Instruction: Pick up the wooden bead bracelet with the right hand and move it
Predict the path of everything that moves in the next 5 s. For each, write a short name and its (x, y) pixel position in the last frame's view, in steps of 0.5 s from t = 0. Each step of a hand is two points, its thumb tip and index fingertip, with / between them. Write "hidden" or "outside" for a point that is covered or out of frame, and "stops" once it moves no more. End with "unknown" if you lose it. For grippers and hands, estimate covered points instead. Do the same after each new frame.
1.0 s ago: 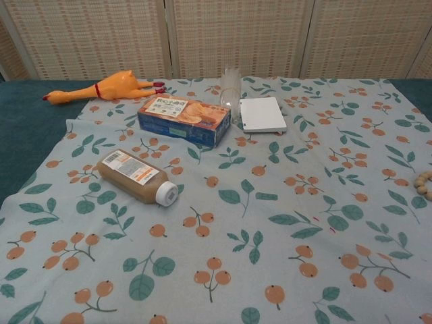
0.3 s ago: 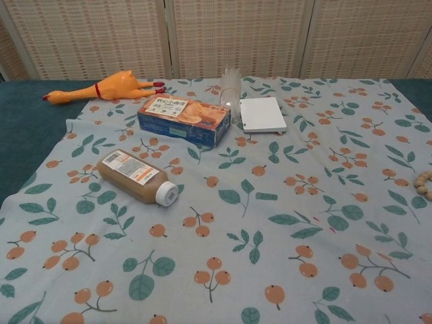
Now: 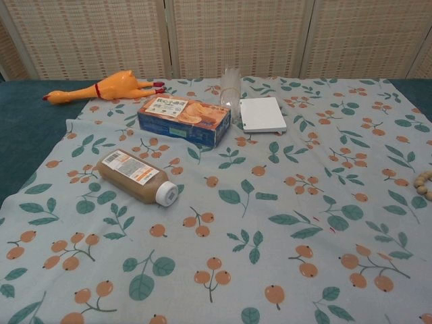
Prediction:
wooden bead bracelet: (429, 186) (430, 187) (431, 192) (426, 190) (400, 127) (340, 147) (332, 157) (347, 159) (343, 146) (337, 151) (325, 166)
right black robot hand: outside outside outside outside (431, 67)/(404, 99) (381, 98)/(346, 128) (367, 109)/(340, 139) (368, 126)/(354, 142) (365, 118)/(351, 130) (361, 120)/(342, 134) (351, 128)/(325, 147)

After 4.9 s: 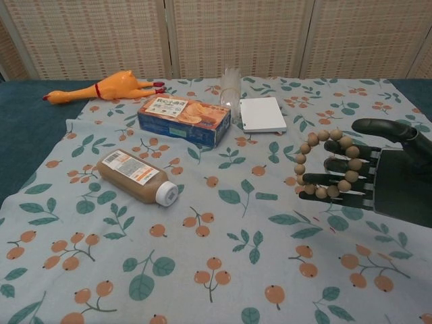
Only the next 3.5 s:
wooden bead bracelet: (327, 164) (316, 174) (311, 180) (312, 173) (322, 168) (354, 176) (378, 191) (377, 190)
right black robot hand: (354, 126)/(327, 145) (342, 138)/(316, 155) (335, 160)/(309, 161) (336, 159)/(310, 153) (340, 162)/(317, 169) (365, 187)/(348, 200) (415, 194)/(385, 196) (431, 176)/(387, 140)

